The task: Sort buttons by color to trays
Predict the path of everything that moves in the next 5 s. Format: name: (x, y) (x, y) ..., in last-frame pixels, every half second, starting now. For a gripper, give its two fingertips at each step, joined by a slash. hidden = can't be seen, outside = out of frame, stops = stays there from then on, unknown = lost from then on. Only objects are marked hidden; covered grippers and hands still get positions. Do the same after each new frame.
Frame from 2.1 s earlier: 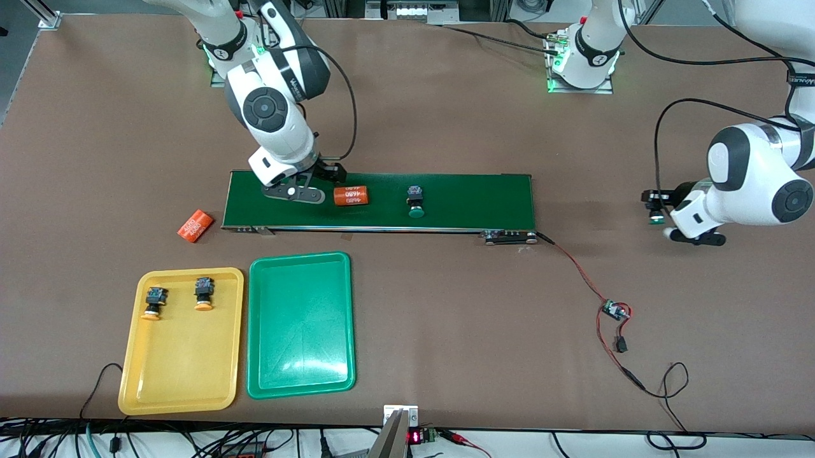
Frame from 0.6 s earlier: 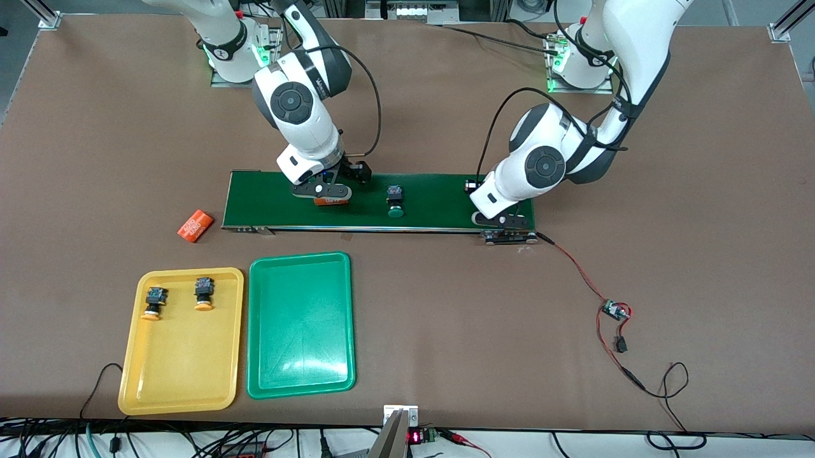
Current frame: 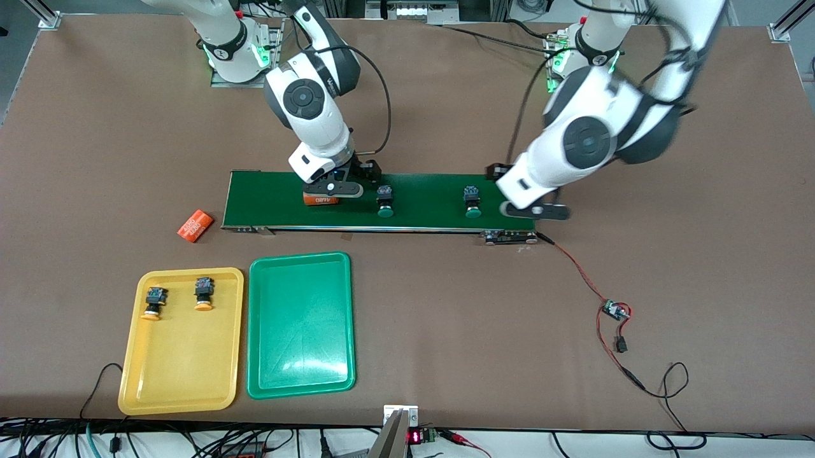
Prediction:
green push button: (385, 201) (378, 202) (370, 204) (363, 206) (354, 209) (297, 238) (273, 267) (274, 292) (280, 296) stops
green push button: (471, 201) (464, 201) (457, 201) (449, 201) (442, 201) (435, 201) (427, 201) (420, 201) (413, 201) (405, 201) (396, 201)
orange cylinder: (321, 196) (313, 196) (305, 196) (298, 195) (290, 195) (284, 195) hidden hidden hidden hidden hidden
robot's left gripper: (500, 178)/(539, 181) (590, 181)/(638, 188) (668, 159)/(722, 165) (657, 167)/(709, 173) (668, 166)/(720, 170) (680, 165)/(733, 168) (678, 164)/(731, 167) (680, 165)/(732, 167) (677, 164)/(729, 167) (666, 162)/(718, 167) (668, 162)/(720, 166)
robot's right gripper: (337, 184)/(371, 185) (344, 187)/(378, 187) (344, 188)/(377, 188) (354, 195)/(375, 195) (349, 203)/(364, 204) (288, 231)/(305, 231) (263, 273)/(279, 273) (269, 290)/(285, 289) (260, 293)/(288, 292) (256, 269)/(292, 268) (264, 220)/(302, 219)

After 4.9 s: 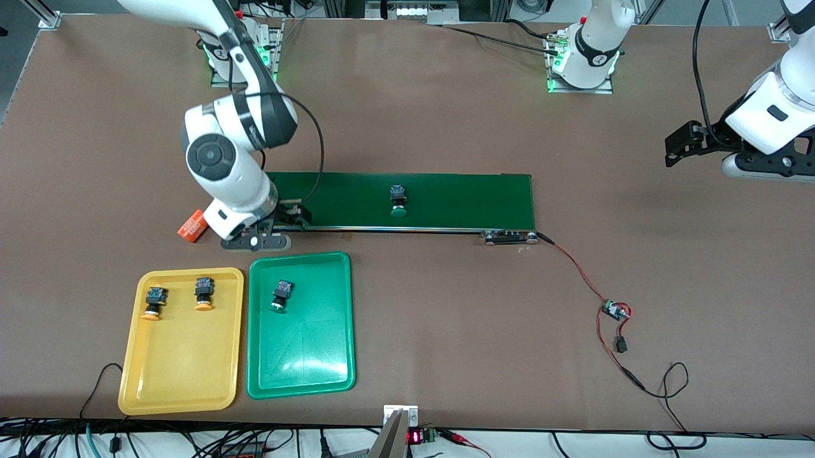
green push button: (397, 201) (391, 201) (383, 201) (375, 201) (368, 201) (360, 201) (344, 217) (327, 234) (312, 263) (308, 300) (317, 303)
orange cylinder: hidden (238, 193) (232, 192) (224, 188) (199, 197) (195, 192) (195, 195) (195, 200) stops
robot's right gripper: (263, 228)/(300, 228) (294, 187)/(330, 189) (332, 191)/(366, 193) (333, 194)/(367, 195) (335, 192)/(369, 194) (340, 193)/(373, 194) (350, 200)/(364, 200) (335, 219)/(351, 219) (302, 269)/(318, 269) (303, 297)/(318, 296) (294, 299)/(322, 297)

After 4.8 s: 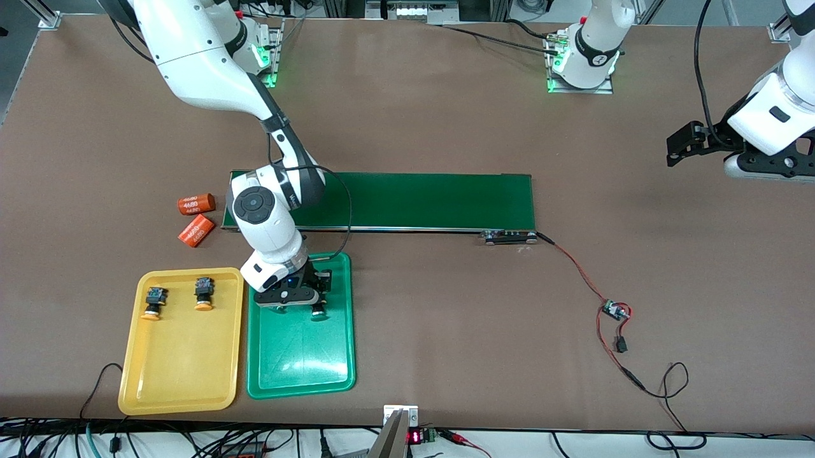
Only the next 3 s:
robot's right gripper: (300, 298)/(321, 297) (285, 298)/(321, 297) (218, 277)/(259, 281) (75, 202)/(121, 208) (55, 154)/(103, 162) stops

